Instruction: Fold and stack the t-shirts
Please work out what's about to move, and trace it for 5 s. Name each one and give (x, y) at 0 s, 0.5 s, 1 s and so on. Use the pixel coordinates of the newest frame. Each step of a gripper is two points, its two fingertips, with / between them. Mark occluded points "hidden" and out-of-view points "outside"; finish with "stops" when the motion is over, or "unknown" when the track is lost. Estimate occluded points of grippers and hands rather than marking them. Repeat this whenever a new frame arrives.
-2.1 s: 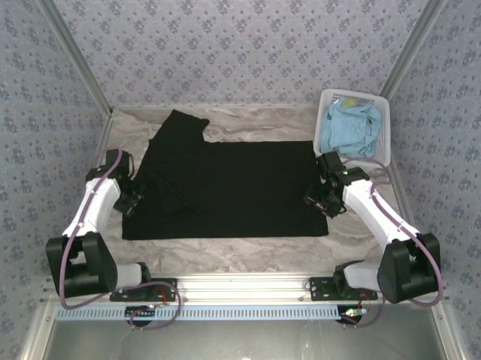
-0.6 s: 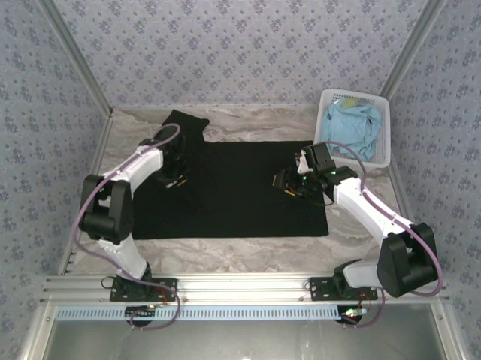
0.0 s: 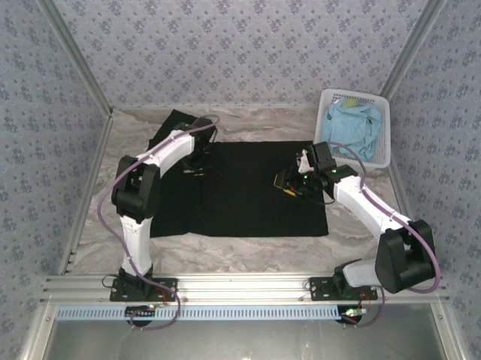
black t-shirt: (222, 184) (222, 184) (222, 184) (218, 187) (215, 188) (212, 195) (210, 202) (208, 205) stops
robot's left gripper: (198, 174)/(198, 174) (188, 176)/(204, 177) (148, 220)/(153, 216) (136, 228)/(139, 223) (139, 207)/(143, 202) (156, 206)/(160, 201) (146, 225)/(151, 220) (142, 181)/(150, 172) (153, 129)/(160, 120) (155, 129)/(162, 120) (157, 137)/(164, 130)
robot's right gripper: (276, 184)/(285, 189) (277, 187)/(287, 193) (307, 209)/(313, 214) (311, 221)/(317, 225) (307, 209)/(315, 214) (299, 217)/(306, 221) (296, 229)/(303, 233) (289, 196)/(302, 202) (286, 161)/(299, 165) stops

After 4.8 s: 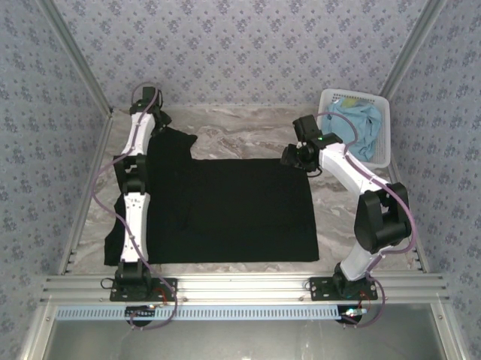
black t-shirt: (208, 205) (208, 205) (208, 205) (208, 205) (208, 205) (209, 205) (214, 204) (219, 203) (223, 209) (223, 221) (222, 222)
white laundry basket with blue clothes: (352, 129) (352, 129) (352, 129) (356, 129) (361, 130) (366, 130) stops
robot's left gripper: (157, 132)/(164, 124) (159, 138)/(159, 137) (160, 134)/(160, 134) (160, 127)/(160, 127) (160, 127)/(160, 127) (160, 128)/(160, 128) (166, 126)/(166, 126) (169, 125)/(169, 125) (149, 150)/(149, 150) (130, 188)/(130, 188) (124, 212)/(124, 212)
robot's right gripper: (287, 161)/(299, 165) (287, 159)/(299, 163) (292, 158)/(304, 161) (306, 152)/(317, 155) (298, 154)/(310, 157) (300, 158)/(307, 160) (309, 157)/(310, 158) (311, 156)/(311, 156) (316, 164)/(317, 164) (322, 192)/(323, 192) (325, 201)/(326, 201)

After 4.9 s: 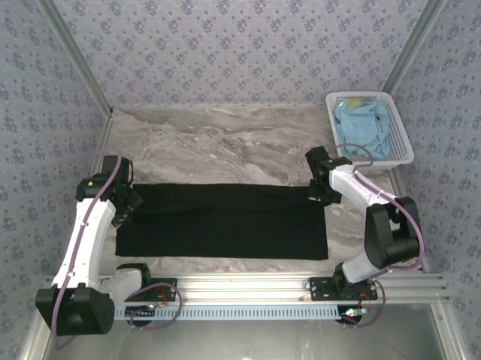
black t-shirt: (222, 222) (222, 223) (221, 224) (221, 224) (221, 224) (221, 224) (222, 223) (223, 220) (225, 216) (228, 210) (230, 207)
robot's left gripper: (126, 212)/(126, 212) (117, 219)/(117, 219) (122, 231)/(122, 231) (120, 234)/(120, 234) (124, 241)/(124, 241) (119, 221)/(127, 209) (130, 197)/(136, 186) (133, 192)/(133, 192) (140, 183)/(143, 180) (153, 183)/(164, 176) (172, 208)/(181, 203)
robot's right gripper: (324, 200)/(324, 200) (326, 208)/(327, 208) (326, 214)/(327, 214) (324, 218)/(329, 219) (323, 215)/(331, 217) (315, 208)/(317, 208) (307, 200)/(312, 201) (311, 196)/(315, 197) (314, 179)/(317, 180) (288, 159)/(301, 161) (267, 169)/(279, 171)

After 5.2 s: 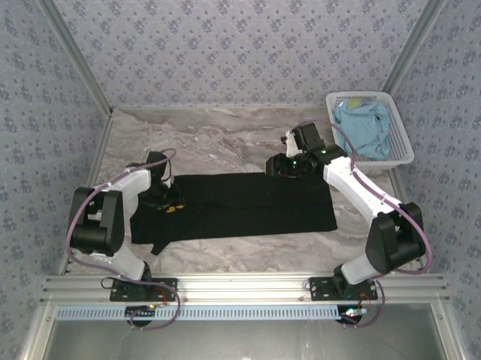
robot's left gripper: (176, 209)/(180, 207) (183, 210)/(183, 210) (196, 234)/(196, 234) (198, 239)/(209, 233) (195, 236)/(204, 232) (214, 234)/(220, 232) (203, 227)/(215, 222) (142, 228)/(151, 218) (145, 223)/(151, 215) (146, 228)/(152, 221) (149, 226)/(152, 223)
robot's right gripper: (267, 170)/(279, 172) (268, 174)/(279, 176) (269, 178)/(279, 180) (270, 183)/(280, 185) (270, 184)/(280, 186) (271, 185)/(281, 187) (266, 184)/(275, 186) (235, 198)/(244, 197) stops

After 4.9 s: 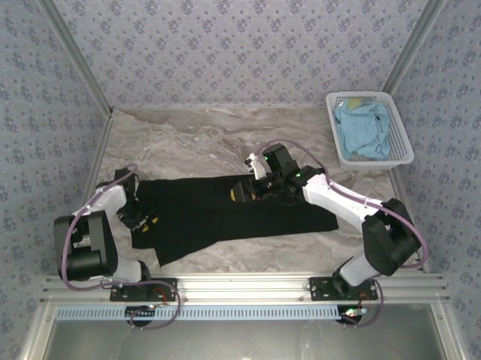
black t-shirt: (228, 211) (228, 210) (228, 210) (229, 210) (230, 209) (231, 209) (231, 209) (231, 209) (233, 204) (243, 189) (257, 193)
robot's left gripper: (148, 227)/(153, 222) (149, 222)/(149, 222) (149, 220)/(150, 219) (150, 221)/(154, 218) (152, 219)/(152, 219) (148, 205)/(148, 205) (145, 195)/(145, 195) (138, 194)/(149, 188) (173, 221)/(177, 216) (189, 165)/(193, 161) (229, 136)/(233, 132)
robot's right gripper: (232, 196)/(241, 196) (233, 196)/(241, 195) (233, 196)/(242, 195) (233, 196)/(242, 195) (233, 196)/(242, 196) (233, 193)/(242, 193) (234, 192)/(243, 192) (258, 183)/(267, 184) (295, 191)/(305, 192) (300, 210)/(311, 214) (271, 230)/(281, 238)

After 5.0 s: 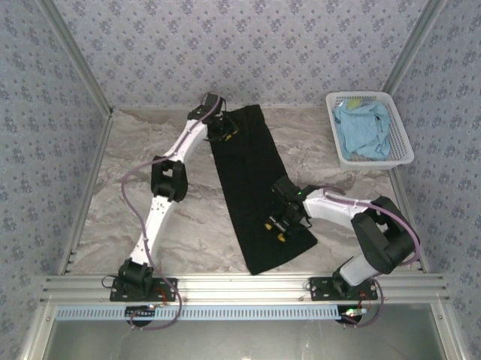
black t-shirt: (257, 193) (257, 193) (257, 193) (257, 193) (256, 192) (253, 190) (253, 190) (253, 190) (251, 184) (248, 174) (245, 163)
robot's left gripper: (229, 136)/(234, 132) (222, 127)/(233, 120) (216, 254)/(228, 250) (236, 269)/(249, 266) (235, 264)/(235, 264) (228, 259)/(228, 259) (229, 260)/(229, 260) (237, 270)/(237, 270) (232, 231)/(232, 231) (221, 183)/(221, 183) (210, 167)/(219, 157)
robot's right gripper: (271, 230)/(280, 238) (277, 211)/(288, 223) (304, 233)/(320, 241) (310, 250)/(326, 257) (308, 252)/(322, 258) (295, 254)/(308, 258) (292, 259)/(303, 262) (301, 254)/(302, 255) (298, 227)/(298, 227) (280, 178)/(281, 178) (267, 156)/(278, 161)

